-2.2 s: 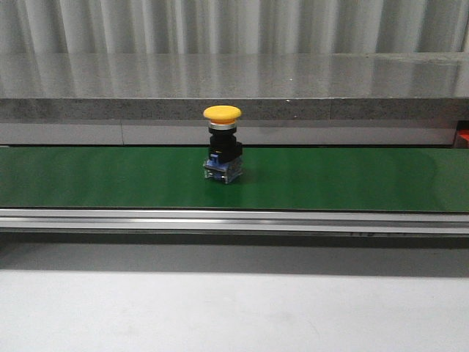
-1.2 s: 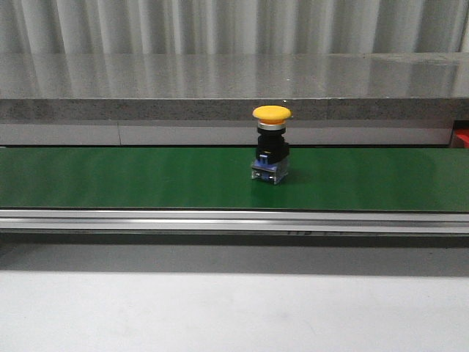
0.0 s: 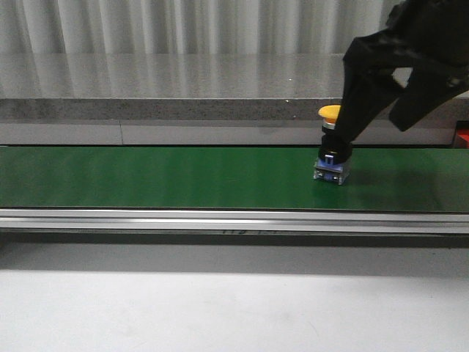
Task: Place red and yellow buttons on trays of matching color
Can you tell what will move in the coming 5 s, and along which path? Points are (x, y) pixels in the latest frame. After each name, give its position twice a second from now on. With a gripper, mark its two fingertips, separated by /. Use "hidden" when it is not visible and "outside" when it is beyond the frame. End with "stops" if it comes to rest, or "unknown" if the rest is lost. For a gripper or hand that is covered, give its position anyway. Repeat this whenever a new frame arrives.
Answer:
yellow push button: (335, 145) (383, 116) (412, 99) hidden hidden hidden hidden hidden hidden hidden hidden
robot's right gripper: (359, 124)/(402, 119) (340, 140)/(365, 139) outside outside outside outside outside outside outside outside outside

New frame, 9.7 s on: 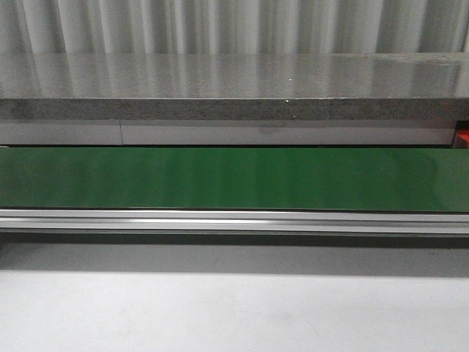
red push button: hidden hidden hidden hidden hidden (2, 148) (16, 142) (36, 142) (62, 142) (89, 142) (113, 142)

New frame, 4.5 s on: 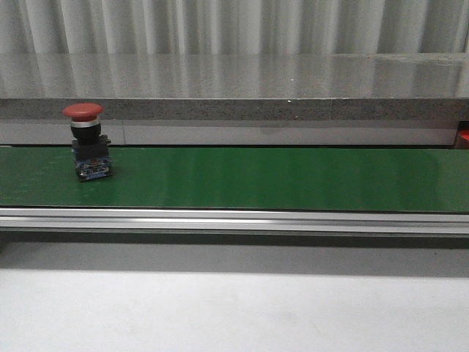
red push button: (89, 142) (113, 142) (138, 142) (163, 142) (187, 143) (212, 143) (236, 143) (260, 143) (286, 143) (315, 138) (344, 119)
yellow push button: hidden hidden hidden hidden (1, 155) (8, 152) (20, 147) (38, 145) (63, 145) (90, 146) (115, 146)
robot's right gripper: outside outside outside outside outside outside outside outside (393, 93)/(449, 93) (294, 133)/(338, 131) (361, 83)/(387, 86)

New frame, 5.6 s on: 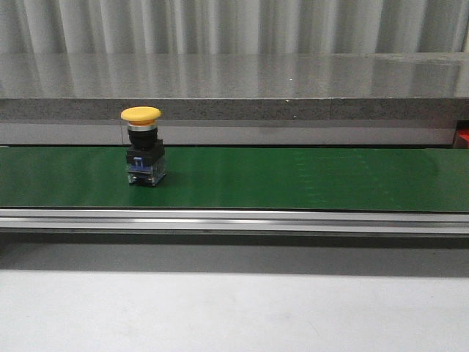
yellow push button: (144, 146) (171, 146) (196, 147) (221, 147) (247, 147) (274, 147) (302, 147) (328, 147) (391, 128) (460, 101) hidden
robot's right gripper: outside outside outside outside outside outside (385, 110)/(414, 109) (329, 134)/(357, 129) (332, 138)/(352, 135) outside outside

